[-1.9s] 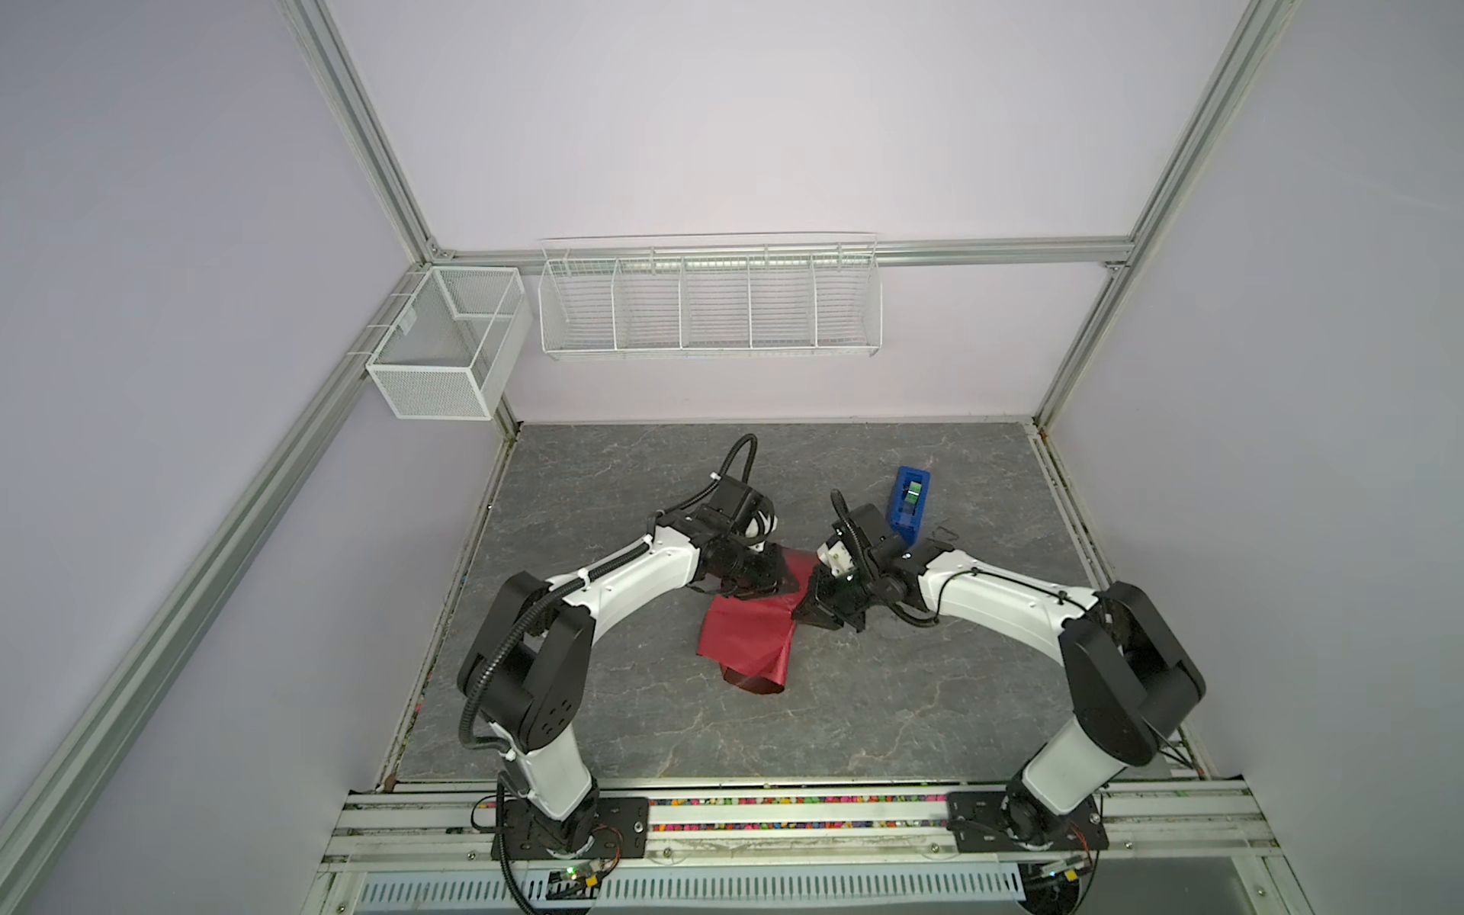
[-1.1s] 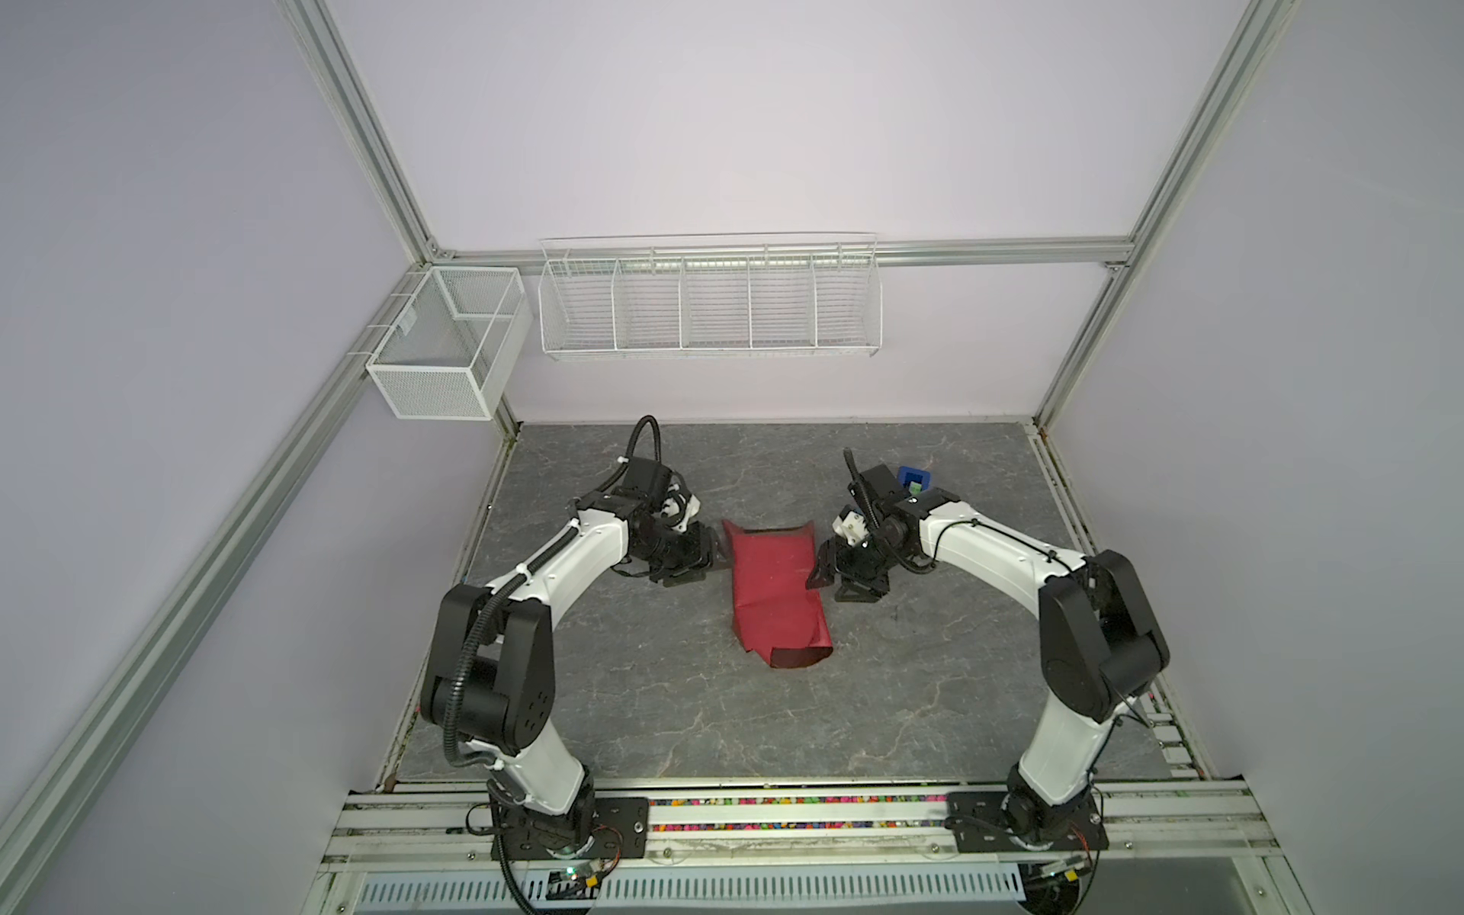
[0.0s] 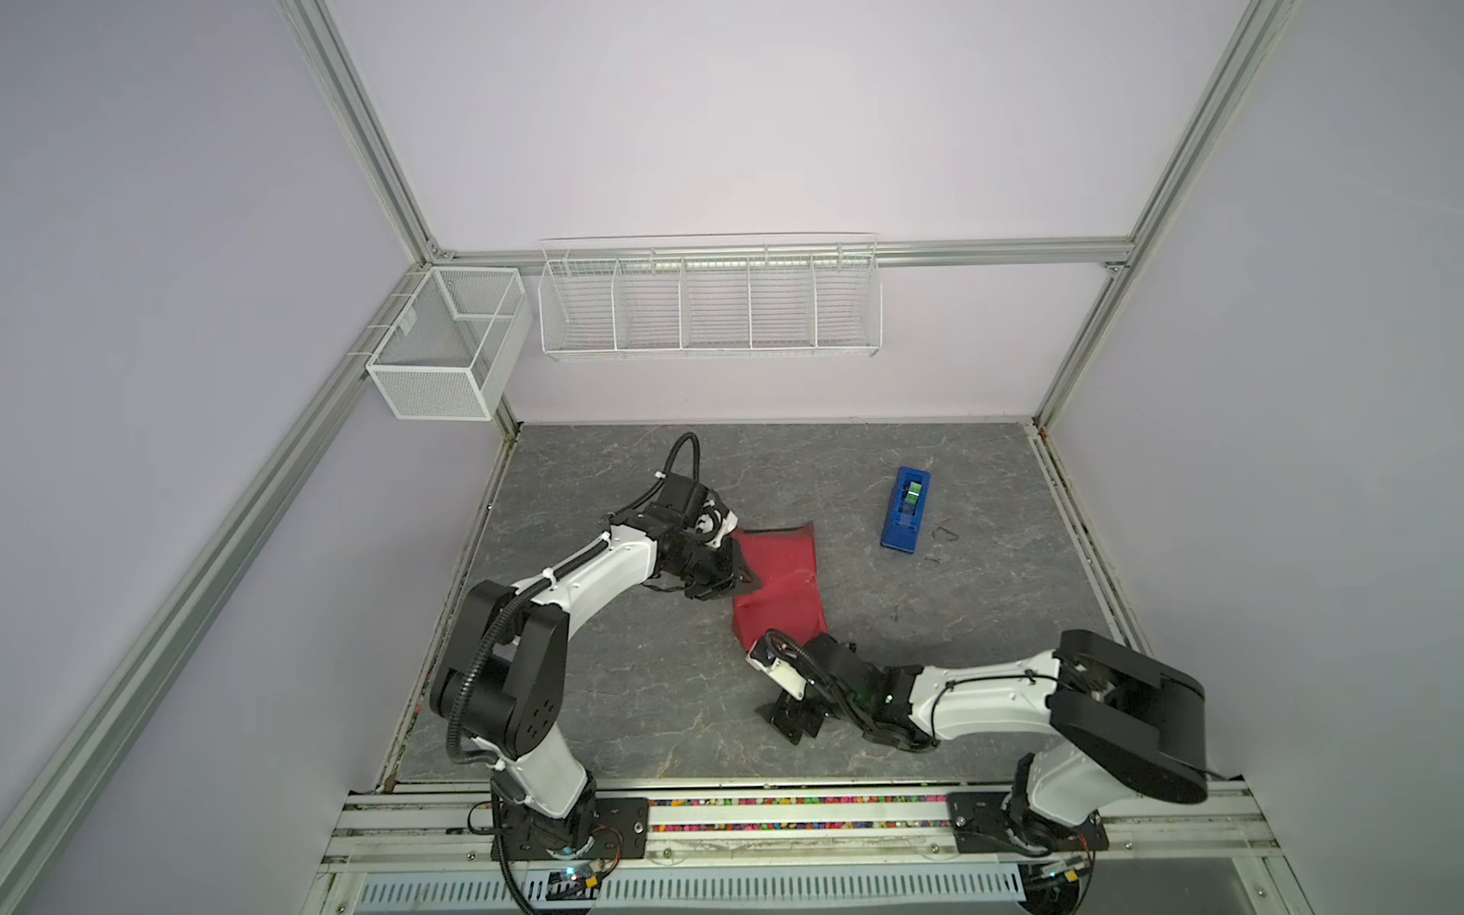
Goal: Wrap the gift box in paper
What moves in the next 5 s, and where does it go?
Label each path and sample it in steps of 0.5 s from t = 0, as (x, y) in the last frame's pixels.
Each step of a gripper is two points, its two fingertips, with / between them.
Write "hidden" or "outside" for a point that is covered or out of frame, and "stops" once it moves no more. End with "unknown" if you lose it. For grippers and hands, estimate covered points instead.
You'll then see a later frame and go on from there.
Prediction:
right gripper: (760, 711)/(764, 654) (743, 695)/(748, 640) (745, 721)/(755, 659) (763, 720)/(769, 658) (743, 697)/(751, 643) (753, 737)/(757, 668) (748, 702)/(757, 645) (743, 719)/(753, 653) (739, 737)/(748, 661) (737, 712)/(747, 650) (732, 709)/(741, 650)

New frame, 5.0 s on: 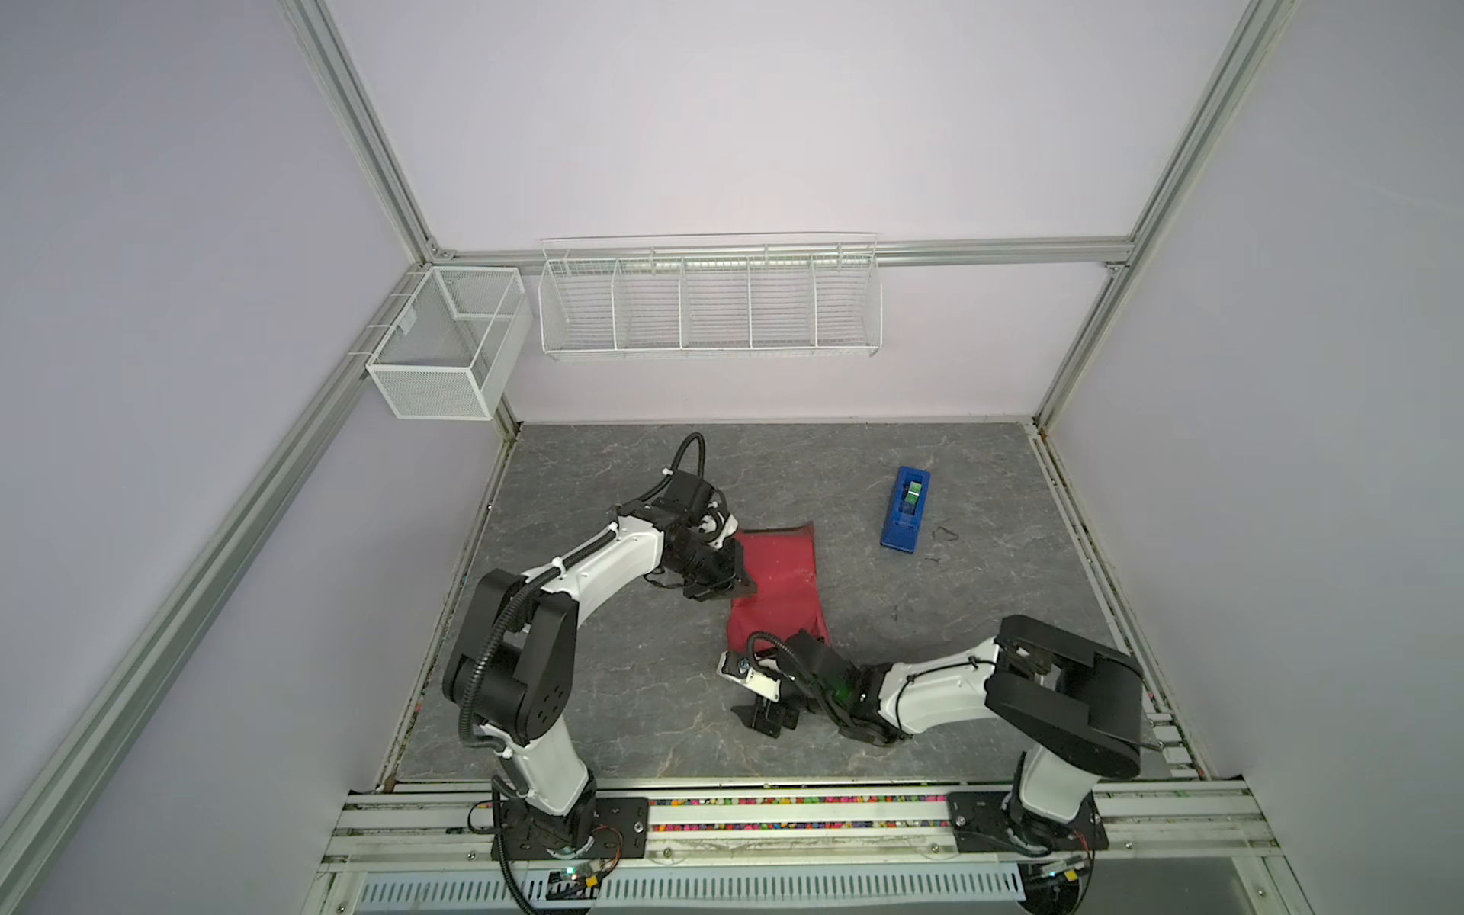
right gripper: (732, 709)/(741, 650) (737, 727)/(746, 657) (819, 670)/(787, 634) (828, 694)/(801, 663) (791, 726)/(775, 683) (750, 705)/(759, 650) (743, 684)/(754, 632) (719, 685)/(740, 629) (717, 701)/(737, 635) (725, 719)/(741, 646) (754, 716)/(759, 648)

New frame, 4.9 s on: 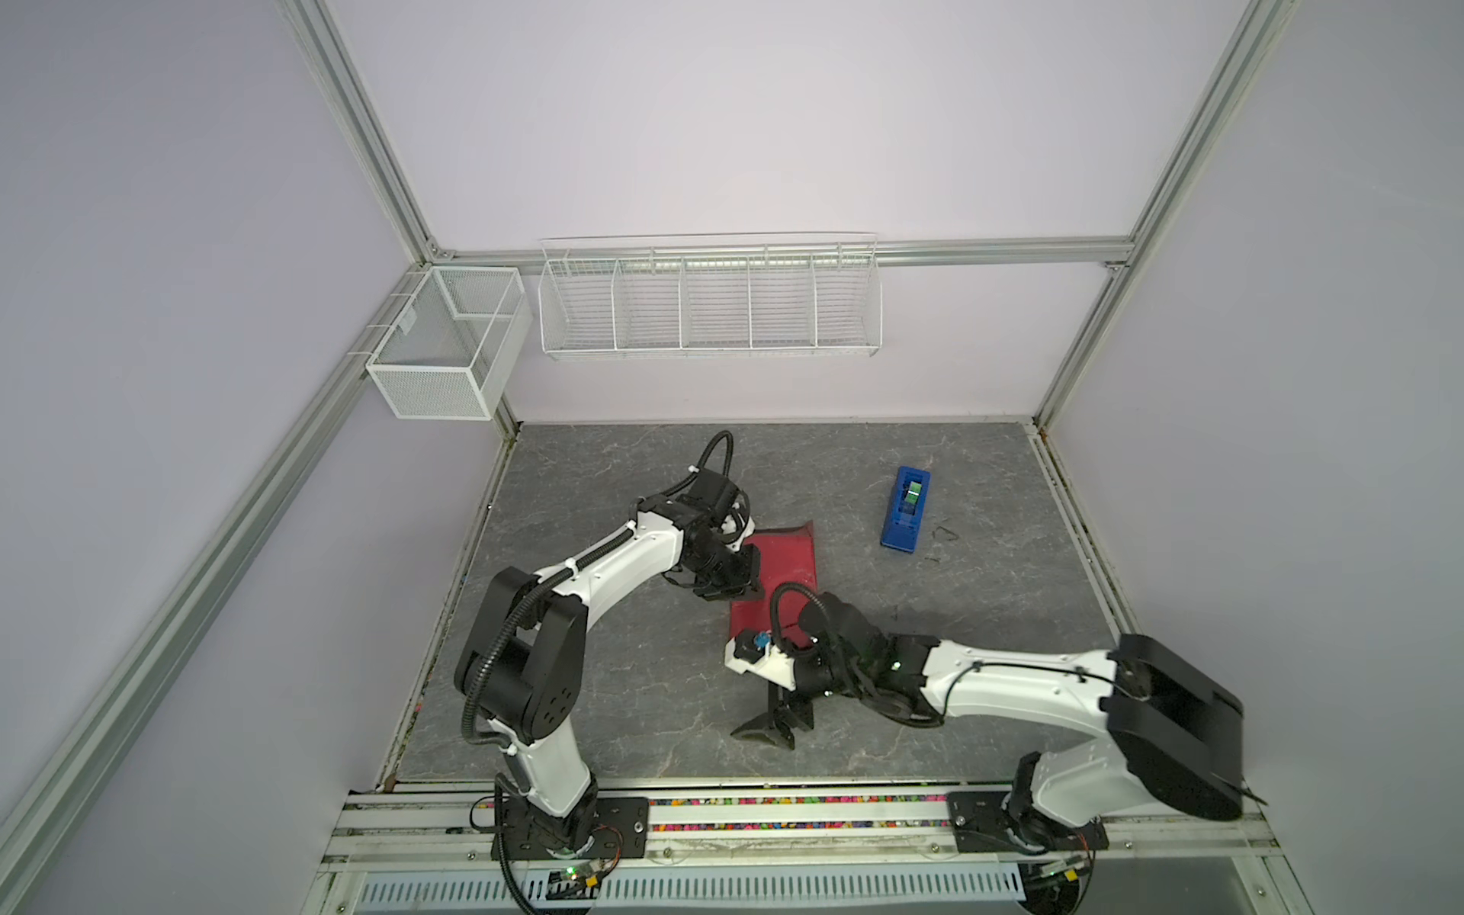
gift box in red wrapping paper: (773, 595) (773, 595) (773, 595) (773, 595) (771, 587) (768, 578) (767, 571) stops
left gripper: (760, 595)/(764, 586) (753, 560)/(757, 551) (743, 618)/(746, 608) (739, 624)/(741, 615) (737, 623)/(739, 614) stops
right gripper: (732, 734)/(746, 657) (842, 645)/(810, 613) (817, 638)/(801, 622) (810, 640)/(798, 624) (805, 636)/(797, 621) stops

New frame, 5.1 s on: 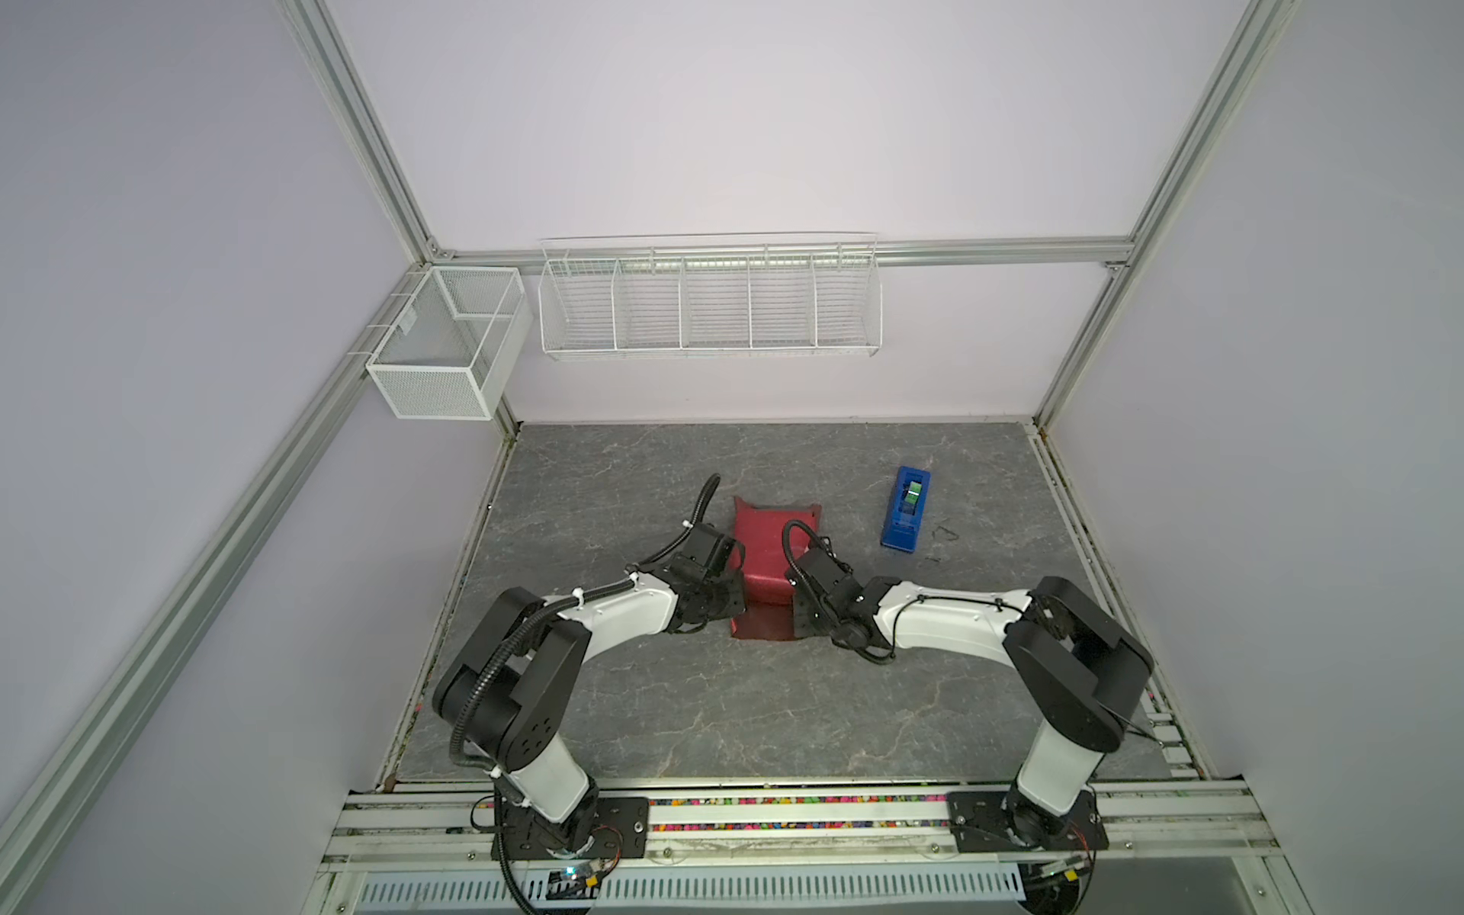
left gripper: (743, 613)/(746, 604) (741, 615)/(743, 606) (734, 613)/(736, 604) (719, 607)/(721, 598) (713, 601)/(715, 592) (715, 594)/(718, 585) (722, 587)/(724, 578) (723, 595)/(725, 586) (730, 601)/(732, 592) (738, 606)/(741, 598) (745, 608)/(747, 601)
right gripper: (798, 629)/(796, 615) (817, 638)/(805, 620) (798, 606)/(784, 591) (783, 601)/(772, 592) stops

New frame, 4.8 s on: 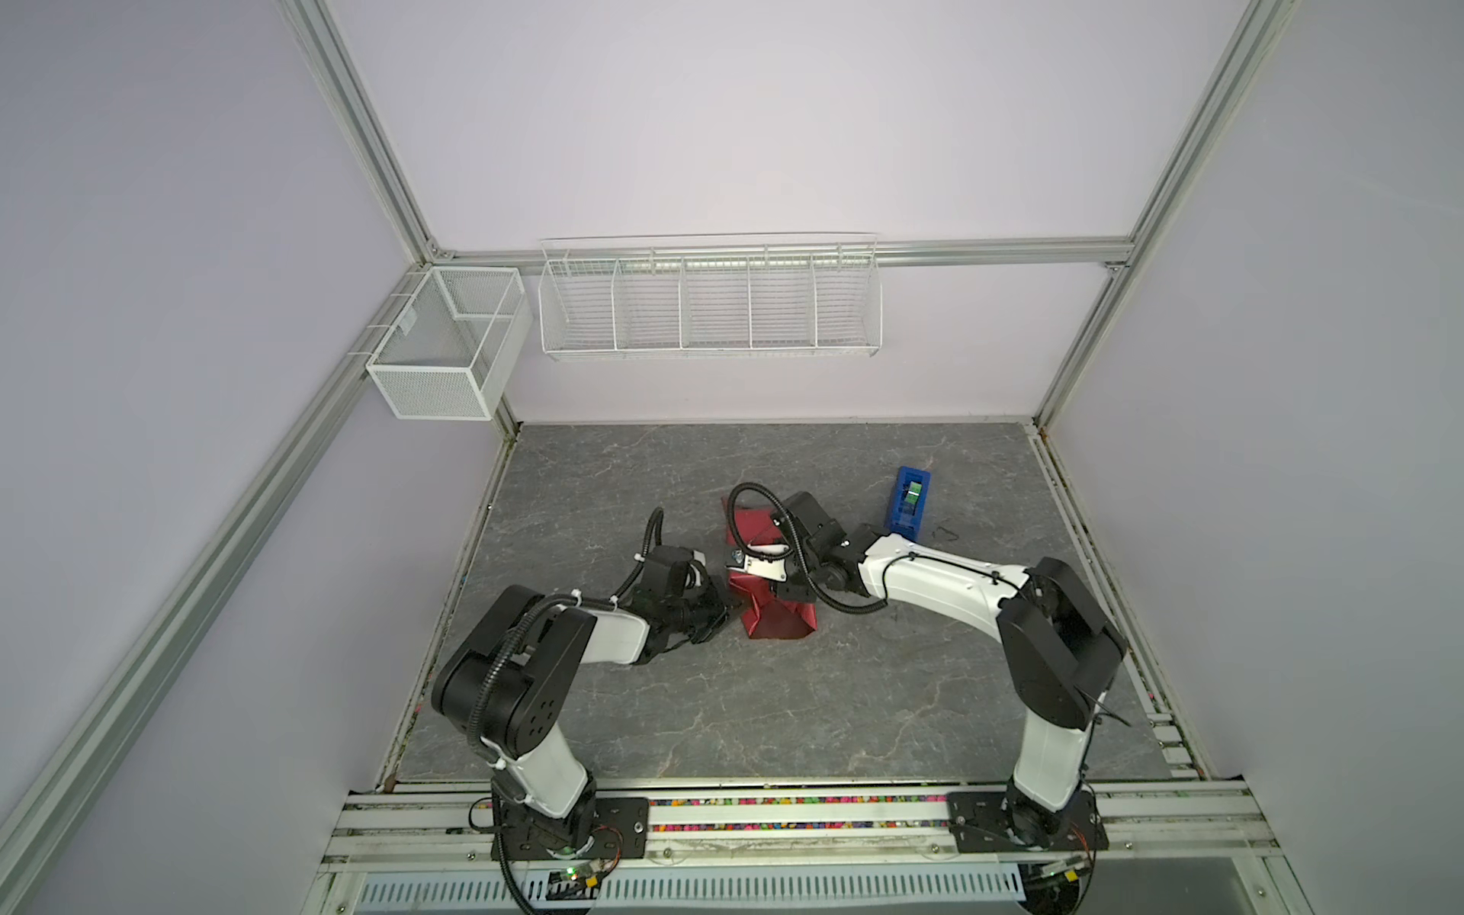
right gripper: (778, 597)/(766, 588) (802, 592)/(792, 583) (827, 587)/(817, 578) (842, 592)/(834, 583) (821, 625)/(817, 616) (799, 618)/(797, 609) (790, 610)/(788, 600) (781, 604)/(779, 595) stops

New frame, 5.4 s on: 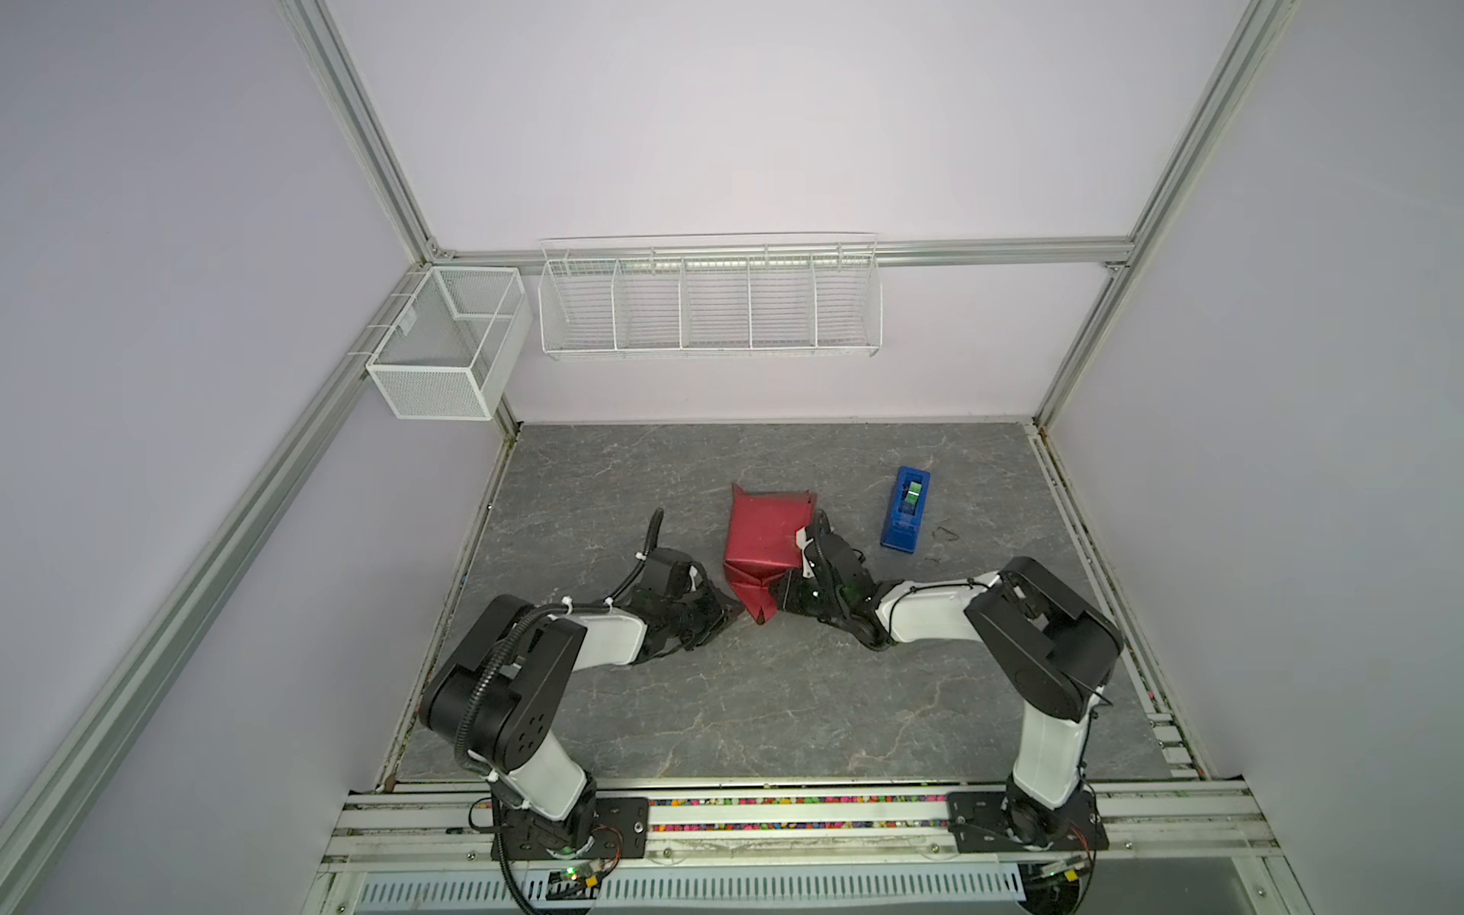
gift box in red wrapping paper: (769, 544) (769, 544) (769, 544) (767, 544) (757, 544) (755, 545) (751, 550) (748, 554) (748, 554) (748, 576) (748, 595)
left gripper: (741, 611)/(743, 604) (755, 604)/(757, 597) (751, 606)/(753, 600) (747, 607)/(749, 600) (743, 602)/(746, 595) (742, 601)/(744, 594) (737, 601)/(739, 594) (733, 605)/(735, 598) (732, 606)/(734, 599) (727, 588)/(731, 579) (723, 574)/(727, 563)
right gripper: (773, 597)/(771, 588) (773, 597)/(771, 588) (772, 594)/(770, 585) (772, 593)/(769, 584) (776, 595)/(774, 585) (779, 612)/(775, 587) (769, 639)/(763, 600) (768, 639)/(751, 599) (775, 643)/(753, 595) (777, 668)/(750, 620) (778, 689)/(748, 640)

